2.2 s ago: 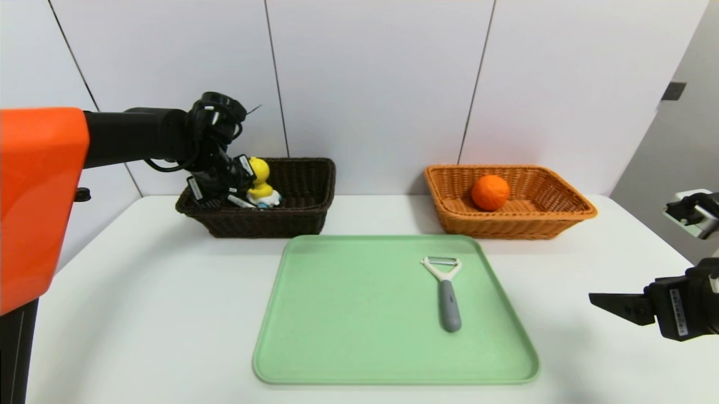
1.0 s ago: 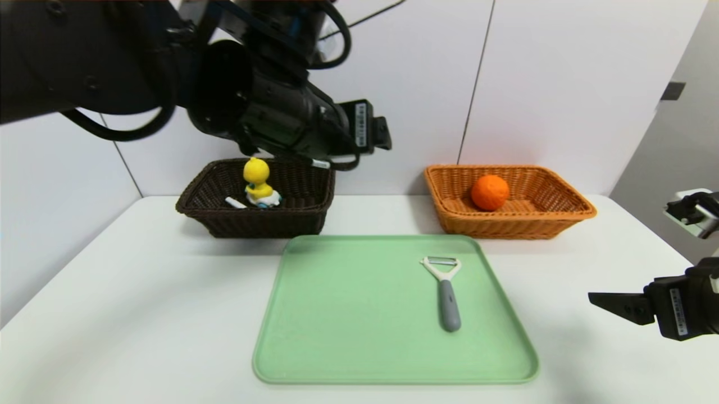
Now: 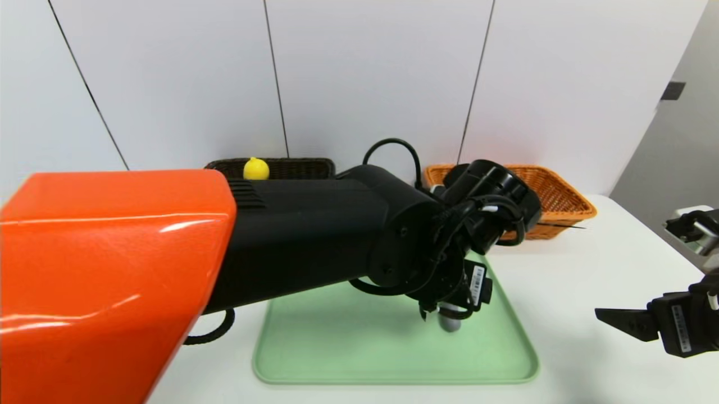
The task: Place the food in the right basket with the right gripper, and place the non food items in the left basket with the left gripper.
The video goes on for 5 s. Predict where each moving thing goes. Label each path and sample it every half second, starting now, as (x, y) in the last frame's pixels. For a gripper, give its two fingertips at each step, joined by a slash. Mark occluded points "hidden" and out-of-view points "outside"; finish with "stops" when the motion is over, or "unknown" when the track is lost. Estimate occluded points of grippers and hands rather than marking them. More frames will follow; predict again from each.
robot's left gripper: (406, 267)/(471, 286) (412, 278)/(474, 298) (410, 288)/(469, 308) (398, 285)/(454, 306) (398, 277)/(455, 299) (422, 272)/(483, 307) (420, 261)/(469, 303) (421, 262)/(467, 302) (422, 267)/(467, 307) (422, 270)/(466, 310) (422, 273)/(464, 313)
robot's right gripper: (601, 314)/(666, 299) (609, 324)/(676, 308) (609, 320)/(676, 304) (609, 318)/(676, 303) (608, 321)/(674, 304) (611, 330)/(678, 312) (615, 339)/(683, 321) stops

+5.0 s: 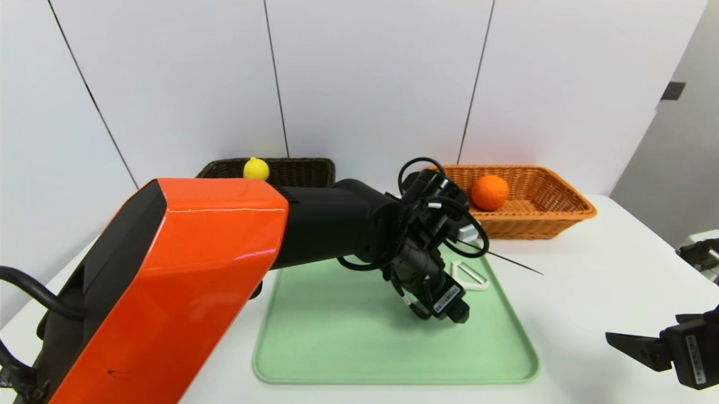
white peeler with grey handle: (448, 287) (448, 287) (448, 287) (448, 287) (448, 287) (448, 285) (447, 278) (405, 210) (340, 160) (296, 164) (288, 179)
robot's left gripper: (422, 273)/(464, 313) (421, 275)/(464, 315) (418, 275)/(459, 316) (418, 275)/(459, 316) (429, 286)/(448, 304) (436, 290)/(442, 296) (433, 283)/(439, 289) (434, 236)/(443, 242) (319, 159)/(326, 162) (286, 173)/(291, 174) (282, 189)/(288, 190)
robot's right gripper: (612, 338)/(678, 321) (612, 338)/(679, 320) (612, 338)/(679, 320) (612, 338)/(679, 321) (613, 339)/(680, 321) (613, 341)/(680, 323) (614, 341)/(681, 323) (613, 329)/(681, 316) (611, 327)/(680, 316) (610, 314)/(679, 304) (608, 304)/(677, 296)

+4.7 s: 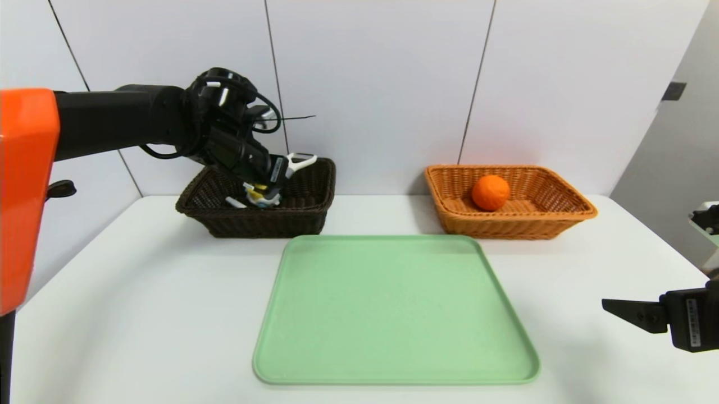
white peeler with grey handle: (285, 174) (290, 183) (292, 188) (297, 204) stops
robot's left gripper: (282, 181)/(287, 182) (285, 190)/(290, 191) (285, 192)/(290, 193) (277, 189)/(299, 193) (254, 148)/(291, 153) (121, 200)/(182, 213) outside/(27, 345) outside outside outside outside
robot's right gripper: (607, 305)/(676, 298) (610, 305)/(679, 297) (612, 308)/(682, 300) (615, 310)/(685, 302) (611, 296)/(676, 286) (597, 278)/(653, 265) (611, 284)/(672, 270) (685, 345)/outside outside outside outside

